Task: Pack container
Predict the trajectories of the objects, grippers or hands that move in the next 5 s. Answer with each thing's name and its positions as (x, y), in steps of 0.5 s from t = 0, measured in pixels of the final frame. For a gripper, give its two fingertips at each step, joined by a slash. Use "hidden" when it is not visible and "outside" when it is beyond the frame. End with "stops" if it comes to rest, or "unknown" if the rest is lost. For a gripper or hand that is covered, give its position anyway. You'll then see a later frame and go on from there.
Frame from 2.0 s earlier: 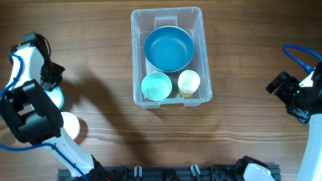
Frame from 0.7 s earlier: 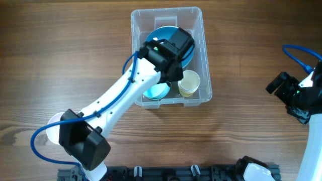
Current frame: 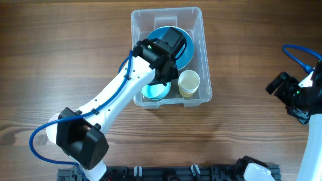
small pinkish white bowl: (63, 128) (63, 128) (63, 128) (63, 128) (63, 128) (63, 128) (63, 128) (63, 128) (64, 129) (65, 113) (104, 95)
robot's left gripper: (164, 78)/(164, 78) (165, 84)/(165, 84) (168, 91)/(168, 91) (168, 82)/(168, 82) (163, 82)/(163, 82) (166, 87)/(166, 87) (148, 78)/(156, 77) (49, 104)/(55, 93) (70, 123)/(74, 114) (74, 109)/(74, 109) (148, 63)/(148, 63)

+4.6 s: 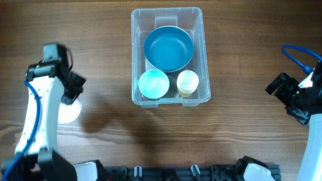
small pinkish white bowl: (65, 108) (114, 92) (154, 82) stops
robot's left gripper: (75, 96)/(76, 95) (162, 70)/(162, 70) (156, 72)/(172, 70) (104, 52)/(132, 41) (60, 58)/(81, 39) (50, 88)/(76, 70) (56, 121)/(82, 105) stops
robot's right gripper: (269, 87)/(292, 108) (268, 86)/(290, 107) (267, 86)/(289, 106) (252, 71)/(277, 85) (232, 44)/(258, 50) (250, 67)/(280, 77) (248, 102)/(276, 112) (246, 91)/(276, 94) (234, 89)/(262, 88) (228, 92)/(254, 91) (228, 92)/(254, 91)

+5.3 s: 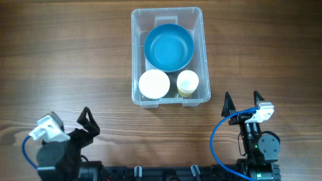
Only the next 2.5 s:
robot's left gripper: (62, 122)/(87, 109) (76, 99)/(99, 93) (84, 97)/(108, 95) stops

